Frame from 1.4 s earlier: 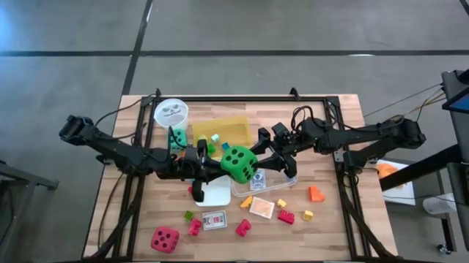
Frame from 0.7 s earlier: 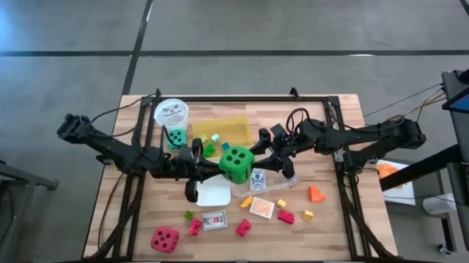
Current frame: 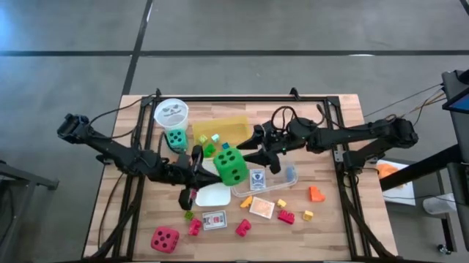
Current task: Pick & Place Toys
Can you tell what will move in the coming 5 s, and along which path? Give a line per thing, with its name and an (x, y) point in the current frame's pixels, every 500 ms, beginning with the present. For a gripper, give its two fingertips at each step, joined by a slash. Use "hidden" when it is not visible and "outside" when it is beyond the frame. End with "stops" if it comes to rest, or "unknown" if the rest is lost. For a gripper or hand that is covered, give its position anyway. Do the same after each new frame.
large green die: (231, 167) (232, 170) (233, 173) (234, 177) (233, 179) (232, 178) (230, 178) (227, 181) (221, 184) (213, 188) (210, 190)
robot's left gripper: (224, 177)/(224, 178) (227, 179)/(227, 179) (227, 175)/(227, 175) (227, 166)/(228, 174) (227, 164)/(227, 173) (225, 158)/(227, 166) (223, 161)/(226, 169) (220, 166)/(223, 174) (213, 169)/(216, 177) (205, 172)/(209, 180) (200, 176)/(204, 184)
robot's right gripper: (239, 161)/(236, 151) (230, 169)/(227, 159) (239, 170)/(234, 160) (241, 180)/(236, 170) (240, 182)/(238, 177) (237, 177)/(237, 176) (237, 176)/(237, 176) (233, 180)/(233, 180) (227, 183)/(227, 183) (222, 183)/(222, 182) (219, 183)/(219, 183)

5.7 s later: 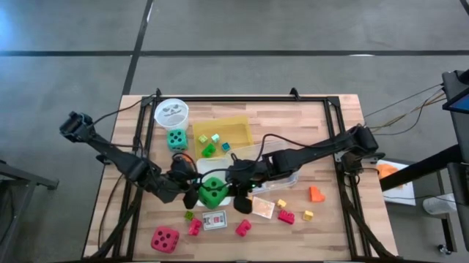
large green die: (213, 193) (220, 199) (234, 210) (244, 219) (248, 224) (249, 225) (251, 231) (251, 235) (251, 239) (252, 242) (266, 241)
robot's left gripper: (206, 176)/(210, 185) (215, 183)/(217, 192) (227, 201)/(228, 211) (237, 213)/(239, 224) (240, 213)/(241, 224) (241, 214)/(242, 225) (242, 218)/(243, 228) stops
robot's right gripper: (222, 184)/(222, 183) (228, 192)/(228, 192) (240, 206)/(240, 206) (245, 206)/(245, 206) (247, 210)/(247, 210) (246, 211)/(246, 211) (251, 218)/(251, 218) (253, 222)/(253, 222) (254, 224)/(254, 224) (255, 225)/(255, 225) (254, 228)/(254, 228)

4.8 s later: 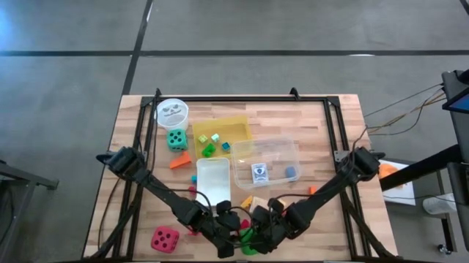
large green die: (252, 242) (286, 240) (298, 231) (298, 224) stops
robot's left gripper: (244, 221)/(245, 231) (245, 218)/(246, 228) (244, 218)/(245, 228) (243, 221)/(244, 231) (241, 220)/(241, 231) (236, 217)/(236, 228) (232, 218)/(233, 228) stops
robot's right gripper: (256, 226)/(256, 226) (254, 227)/(254, 227) (255, 224)/(255, 224) (267, 223)/(267, 223) (267, 234)/(268, 228) (267, 235)/(268, 219) (295, 234)/(294, 216) (296, 238)/(294, 221) (293, 258)/(289, 240) (290, 256)/(288, 239) (285, 251)/(288, 229)

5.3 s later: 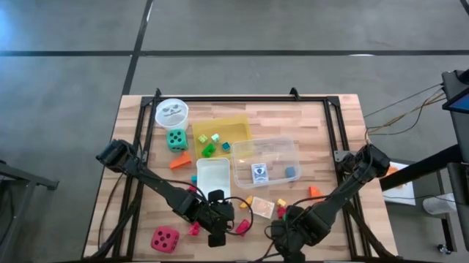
large green die: (295, 221) (295, 219) (295, 218) (295, 218) (294, 218) (293, 219) (292, 219) (292, 219) (289, 220) (284, 220) (264, 214)
robot's left gripper: (230, 216)/(230, 226) (230, 216)/(230, 226) (229, 215)/(229, 226) (228, 216)/(228, 226) (228, 216)/(229, 226) (229, 216)/(229, 226) (232, 212)/(233, 223) (233, 207)/(234, 228) (233, 209)/(234, 225) (231, 212)/(232, 228) (232, 205)/(233, 222)
robot's right gripper: (290, 253)/(290, 232) (293, 244)/(293, 223) (293, 239)/(293, 218) (299, 232)/(297, 212) (301, 230)/(299, 210) (296, 229)/(295, 213) (294, 227)/(294, 216) (294, 226)/(293, 216) (293, 227)/(293, 217) (286, 228)/(287, 217) (266, 217)/(268, 207)

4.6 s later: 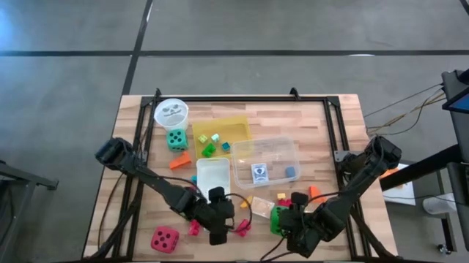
large green die: (283, 221) (259, 212) (252, 212) (246, 212) (240, 213) (241, 221) (242, 224) (241, 219) (239, 211) (232, 206) (215, 183)
robot's left gripper: (232, 211)/(232, 227) (233, 206)/(235, 223) (233, 201)/(236, 218) (232, 202)/(236, 218) (234, 204)/(237, 218) (238, 214)/(240, 222) (239, 218)/(239, 224) (235, 215)/(235, 221) (231, 212)/(232, 217) (225, 207)/(225, 211) (210, 183)/(211, 187)
robot's right gripper: (283, 226)/(284, 216) (262, 218)/(264, 207) (253, 212)/(255, 201) (247, 214)/(250, 204) (243, 217)/(245, 206) (240, 221)/(241, 211) (239, 224)/(241, 207) (238, 225)/(241, 199) (242, 215)/(247, 190) (249, 207)/(255, 183) (268, 197)/(276, 176)

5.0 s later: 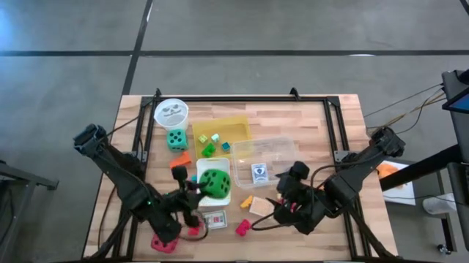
large green die: (215, 183) (211, 176) (209, 172) (211, 173) (211, 174) (212, 173) (212, 173) (213, 174) (214, 178) stops
robot's left gripper: (210, 183)/(211, 187) (208, 169)/(209, 173) (209, 173)/(210, 176) (208, 172)/(209, 175) (210, 173)/(210, 176) (211, 173)/(211, 176) (210, 174)/(211, 176) (211, 169)/(212, 181) (213, 169)/(214, 183) (218, 186)/(220, 202) (211, 212)/(212, 229)
robot's right gripper: (268, 197)/(276, 176) (288, 189)/(297, 170) (294, 179)/(303, 161) (293, 179)/(300, 162) (292, 179)/(299, 162) (292, 179)/(300, 162) (292, 179)/(300, 162) (292, 180)/(299, 162) (292, 180)/(299, 163) (291, 181)/(298, 163) (287, 185)/(295, 168)

